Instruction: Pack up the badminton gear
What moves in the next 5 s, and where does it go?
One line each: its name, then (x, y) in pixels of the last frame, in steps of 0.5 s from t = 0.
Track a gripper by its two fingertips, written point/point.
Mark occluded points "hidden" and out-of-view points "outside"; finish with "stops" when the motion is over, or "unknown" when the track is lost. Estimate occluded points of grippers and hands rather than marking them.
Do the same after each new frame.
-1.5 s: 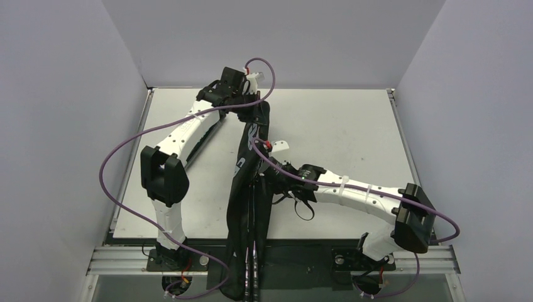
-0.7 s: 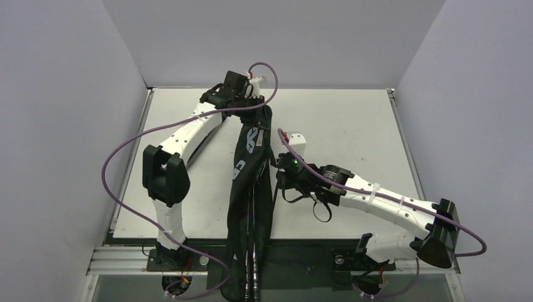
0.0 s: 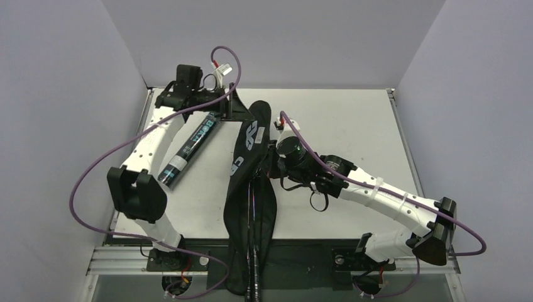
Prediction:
badminton racket: (254, 205) (253, 206) (252, 206) (251, 206) (250, 207) (249, 207) (248, 207) (247, 207) stops
left gripper: (251, 119)/(253, 117) (252, 121)/(254, 118) (252, 122)/(255, 119) (253, 124)/(256, 121) (254, 125)/(257, 122) (255, 126)/(258, 124) (256, 128)/(258, 125) (257, 129)/(259, 126) (258, 131)/(260, 128) stops
right gripper: (265, 164)/(266, 160) (263, 164)/(264, 160) (262, 163)/(262, 159) (260, 163)/(261, 159) (258, 162)/(259, 158) (257, 162)/(257, 158) (255, 161)/(256, 157) (253, 160)/(254, 157) (252, 160)/(252, 156) stops

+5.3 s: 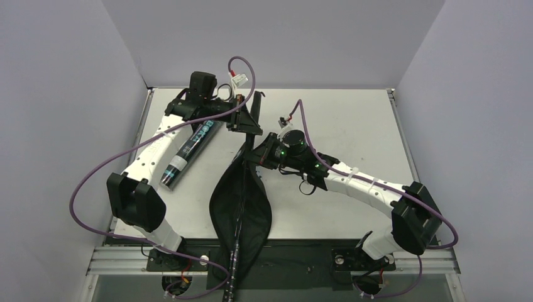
black Crossway racket bag: (242, 199) (242, 196) (243, 193) (244, 191) (244, 188) (245, 185) (246, 183) (246, 180) (247, 177) (248, 175) (249, 172)
badminton racket: (241, 209) (242, 206) (243, 204) (243, 202) (244, 200) (245, 198) (246, 196) (247, 193) (248, 191) (249, 189) (250, 187)
badminton racket: (243, 209) (244, 206) (246, 204) (247, 202) (248, 199) (249, 197) (251, 195) (252, 192) (253, 190) (254, 188) (256, 185)
left gripper: (260, 134)/(262, 131) (259, 132)/(262, 129) (259, 130)/(261, 127) (258, 128)/(261, 125) (258, 126)/(260, 123) (258, 124)/(260, 121) (257, 122)/(260, 119) (257, 120)/(259, 117) (256, 118)/(259, 115) stops
right gripper: (247, 159)/(248, 155) (248, 160)/(249, 156) (249, 161)/(250, 157) (250, 162)/(251, 158) (251, 163)/(252, 160) (252, 164)/(252, 161) (252, 165)/(253, 162) (253, 166)/(254, 163) stops

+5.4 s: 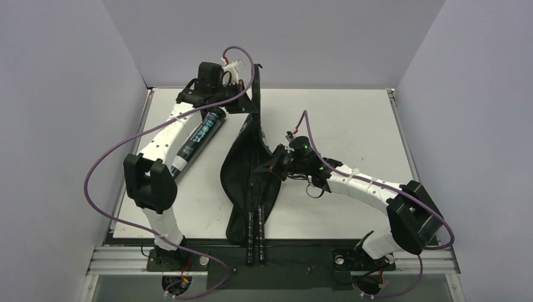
black Crossway racket bag: (249, 170) (248, 170) (248, 171) (247, 171) (247, 171) (249, 170) (258, 165) (263, 162) (261, 168) (260, 173) (267, 174)
badminton racket: (251, 185) (250, 185) (250, 185) (249, 185) (249, 185) (252, 185) (264, 183) (272, 183) (272, 184) (273, 185) (278, 186)
badminton racket: (257, 184) (256, 184) (256, 184) (255, 184) (255, 184) (258, 183) (269, 181) (276, 180) (276, 182) (277, 183) (282, 180)
left gripper: (255, 113)/(257, 109) (253, 113)/(256, 110) (252, 114)/(254, 110) (251, 114)/(253, 111) (249, 115)/(252, 111) (245, 116)/(248, 113) (235, 121)/(237, 118) (226, 126)/(229, 123) (231, 126)/(234, 122) (235, 125)/(239, 121) (243, 130)/(246, 126)
right gripper: (257, 170)/(257, 167) (260, 170)/(261, 167) (263, 170)/(264, 166) (266, 170)/(267, 166) (269, 169)/(270, 165) (275, 166)/(275, 162) (284, 157)/(285, 153) (287, 151)/(288, 147) (276, 151)/(277, 147) (267, 151)/(268, 147) (288, 149)/(289, 145)

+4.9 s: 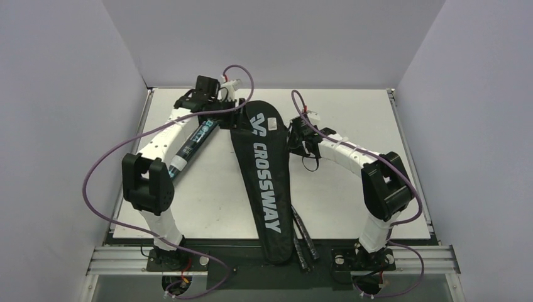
black Crossway racket bag: (266, 174) (269, 174) (272, 175) (276, 177) (280, 178) (280, 178) (280, 178) (279, 178) (278, 183) (276, 192) (270, 196)
badminton racket: (277, 186) (280, 186) (284, 186) (289, 190) (293, 192) (293, 192) (293, 192) (293, 192) (289, 195) (283, 203) (277, 206)
badminton racket: (281, 180) (285, 181) (288, 182) (295, 186) (301, 188) (301, 188) (301, 188) (300, 188) (297, 192) (292, 201) (284, 205)
left gripper: (242, 128)/(246, 124) (246, 141)/(250, 137) (249, 152)/(253, 149) (251, 155)/(255, 151) (257, 153)/(261, 150) (275, 142)/(280, 138) (287, 134)/(292, 131) (283, 136)/(288, 133) (279, 130)/(284, 126) (275, 115)/(279, 111) (263, 98)/(269, 95)
right gripper: (287, 149)/(288, 145) (294, 149)/(297, 147) (302, 150)/(306, 150) (316, 158)/(319, 158) (323, 161)/(326, 161) (319, 156)/(320, 154) (316, 152)/(315, 148) (314, 147)/(314, 143) (308, 145)/(309, 141) (299, 146)/(299, 141) (285, 149)/(285, 145)

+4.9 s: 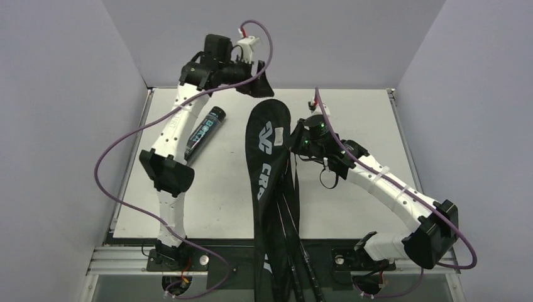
black Crossway racket bag: (272, 196) (263, 197) (256, 198) (252, 199) (249, 200) (247, 203) (245, 203) (245, 204) (246, 202) (248, 187) (245, 170)
badminton racket: (279, 206) (271, 207) (263, 208) (263, 209) (262, 210) (261, 212) (260, 212) (260, 212) (261, 210) (264, 196) (263, 179)
badminton racket: (286, 205) (277, 206) (268, 206) (267, 205) (267, 204) (265, 206) (264, 206) (264, 206) (265, 205) (266, 192) (265, 174)
left gripper: (268, 97)/(274, 93) (249, 102)/(254, 99) (232, 107)/(236, 105) (221, 112)/(225, 110) (209, 117)/(214, 115) (206, 122)/(210, 120) (204, 124)/(208, 122) (203, 124)/(207, 123) (203, 122)/(207, 121) (197, 116)/(201, 114) (185, 115)/(189, 113)
right gripper: (289, 149)/(290, 145) (273, 149)/(273, 144) (259, 149)/(259, 144) (261, 151)/(259, 145) (263, 153)/(260, 145) (280, 190)/(277, 182) (284, 193)/(280, 188) (286, 206)/(281, 199) (286, 207)/(283, 201) (283, 194)/(282, 190) (279, 173)/(278, 169)

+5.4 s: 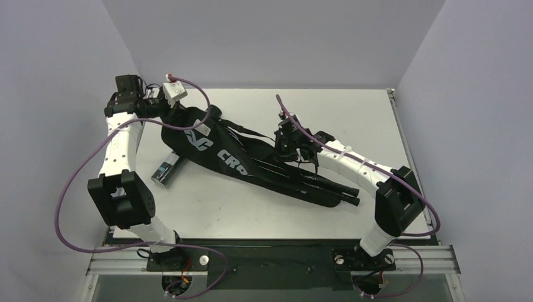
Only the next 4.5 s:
black Crossway racket bag: (243, 158) (256, 168) (267, 176) (267, 177) (266, 176) (265, 172) (265, 171) (263, 169) (263, 167) (265, 165)
badminton racket: (262, 167) (273, 171) (281, 176) (281, 175) (281, 173) (284, 167) (286, 166) (286, 165) (285, 163) (282, 161)
badminton racket: (263, 162) (273, 166) (281, 170) (281, 169) (281, 167) (282, 162) (282, 161) (283, 161) (281, 159) (279, 157)
left gripper: (176, 115)/(180, 112) (187, 129)/(191, 126) (197, 141)/(201, 139) stops
right gripper: (277, 158)/(275, 154) (290, 159)/(284, 154) (297, 162)/(287, 154) (279, 167)/(269, 158) (277, 168)/(267, 162) (284, 166)/(276, 156) (284, 160)/(275, 144) (284, 148)/(277, 131) (281, 132)/(273, 116) (273, 126)/(263, 113)

